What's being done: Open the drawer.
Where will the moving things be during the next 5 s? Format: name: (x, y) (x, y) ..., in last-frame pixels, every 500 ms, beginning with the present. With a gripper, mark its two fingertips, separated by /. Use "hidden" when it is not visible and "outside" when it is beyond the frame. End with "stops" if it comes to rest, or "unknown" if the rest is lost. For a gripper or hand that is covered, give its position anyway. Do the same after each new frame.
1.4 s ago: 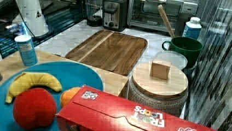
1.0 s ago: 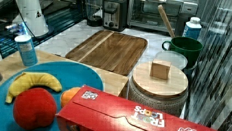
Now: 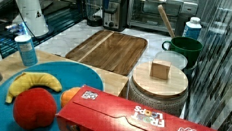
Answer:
wooden drawer with black handle: (67, 82) (67, 82) (67, 82) (67, 82) (67, 82) (67, 82) (67, 82) (67, 82) (67, 81) (69, 79) (77, 71)
robot gripper: (106, 10)/(114, 6) (103, 23)/(112, 18) (99, 34)/(109, 28) (94, 41)/(105, 34) (88, 48)/(101, 40) (84, 58)/(97, 50) (80, 68)/(93, 60) (79, 71)/(93, 63) (82, 69)/(95, 61) (86, 66)/(99, 59) (96, 60)/(107, 54)

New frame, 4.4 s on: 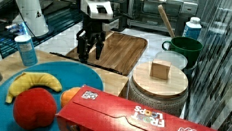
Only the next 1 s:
wooden drawer with black handle: (67, 81) (76, 72) (84, 64)
robot gripper: (84, 68)/(98, 60) (94, 62)/(106, 55) (104, 56)/(114, 50)

